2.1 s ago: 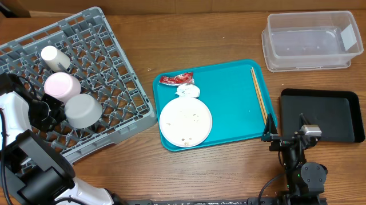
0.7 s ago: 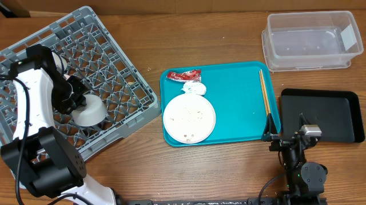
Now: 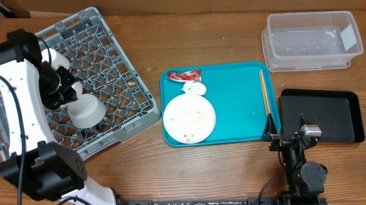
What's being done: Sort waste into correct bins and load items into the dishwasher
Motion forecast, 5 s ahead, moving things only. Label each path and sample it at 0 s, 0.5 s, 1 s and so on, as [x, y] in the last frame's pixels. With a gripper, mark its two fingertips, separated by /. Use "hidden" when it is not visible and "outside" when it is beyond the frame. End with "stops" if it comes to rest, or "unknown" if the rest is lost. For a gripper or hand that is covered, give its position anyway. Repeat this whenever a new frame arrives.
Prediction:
robot's left gripper: [78, 100]/[78, 100] [94, 107]/[94, 107] [94, 126]/[94, 126] [92, 124]/[92, 124] [92, 122]/[92, 122] [91, 123]/[91, 123] [81, 106]/[81, 106] [83, 108]/[83, 108] [109, 105]/[109, 105] [98, 103]/[98, 103] [86, 120]/[87, 120]

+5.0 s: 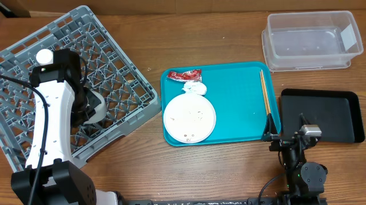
robot's left gripper: [86, 120]/[87, 120] [89, 118]/[89, 118] [91, 117]/[91, 117] [95, 121]/[95, 121] [78, 95]/[78, 95] [86, 107]/[86, 107] [88, 118]/[88, 117] [88, 118]/[88, 118] [111, 102]/[111, 102] [140, 100]/[166, 93] [149, 105]/[160, 103]

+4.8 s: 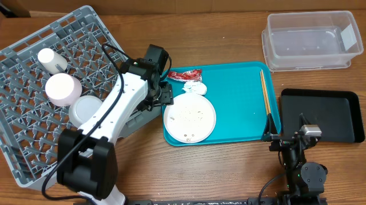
grey dish rack: [61, 92] [61, 93] [62, 94] [60, 95] [59, 97] [61, 99] [64, 110] [62, 104] [62, 85] [63, 81] [63, 80]
white cup: [53, 61] [55, 60] [61, 61] [60, 62] [59, 63] [58, 65] [56, 77] [56, 72] [67, 50] [71, 46] [72, 46]
pink bowl: [63, 89] [64, 90] [64, 92] [61, 93] [59, 95] [61, 97] [66, 109] [64, 105] [63, 83] [63, 79] [62, 78]
grey bowl: [88, 113] [86, 115] [79, 121] [74, 123] [70, 126] [76, 126] hidden [79, 130] [69, 115] [64, 111] [62, 110]
black tray: [322, 116] [322, 116] [322, 116] [322, 116] [322, 116] [322, 116] [330, 116] stops
robot's left gripper: [148, 104]/[166, 101] [148, 112]/[156, 111] [134, 135]/[143, 136] [116, 137]/[140, 133] [126, 78]/[147, 67] [116, 76]/[130, 66] [127, 74]/[127, 73] [127, 73]/[128, 73] [130, 70]/[131, 70] [130, 76]/[131, 76] [130, 76]/[131, 76]

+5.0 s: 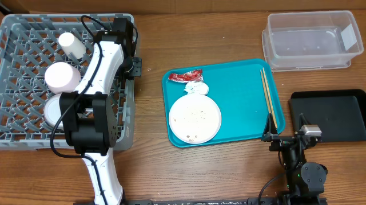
crumpled white napkin: [197, 88] [197, 88] [197, 88] [197, 88] [197, 88] [197, 88] [197, 88] [197, 88] [196, 88] [196, 86] [205, 73]
robot's left gripper: [130, 76]/[131, 76] [125, 69]/[144, 69] [121, 53]/[150, 51] [63, 59]/[89, 43] stops
robot's right gripper: [270, 114]/[300, 115] [270, 114]/[300, 115] [270, 114]/[300, 115] [270, 114]/[300, 115] [248, 140]/[270, 114] [277, 119]/[295, 99] [219, 50]/[242, 48] [191, 70]/[209, 71] [192, 86]/[210, 88] [195, 91]/[211, 91] [209, 90]/[210, 90]

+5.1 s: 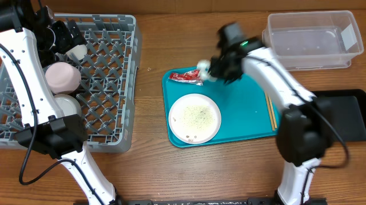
red wrapper: [187, 77] [187, 77] [187, 77] [187, 77] [187, 77] [186, 79] [184, 81] [255, 54] [285, 45] [286, 47] hidden
crumpled white napkin: [206, 70] [303, 9] [292, 38] [293, 38] [293, 39] [293, 39] [293, 39] [293, 39] [294, 39] [294, 39] hidden
robot's right gripper: [214, 79]/[215, 79] [307, 19]/[309, 20] [291, 19]/[311, 38] [207, 49]/[230, 50] [188, 68]/[212, 75] [189, 73]/[208, 80] [202, 81]/[202, 81] [265, 39]/[265, 39] [323, 31]/[329, 43] [304, 35]/[321, 58] [262, 42]/[284, 56]

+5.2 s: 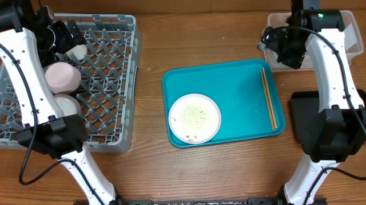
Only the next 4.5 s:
wooden chopstick: [267, 100] [267, 100] [267, 100] [267, 100] [267, 100] [267, 100] [266, 100] [261, 101] [252, 92] [222, 67]
robot's right gripper: [258, 50]/[282, 63] [256, 76]/[284, 83] [247, 96]/[271, 100] [246, 97]/[271, 97] [246, 95]/[271, 95] [246, 95]/[270, 95] [245, 97]/[269, 97] [244, 97]/[265, 98] [255, 99]/[255, 99] [227, 59]/[227, 59]

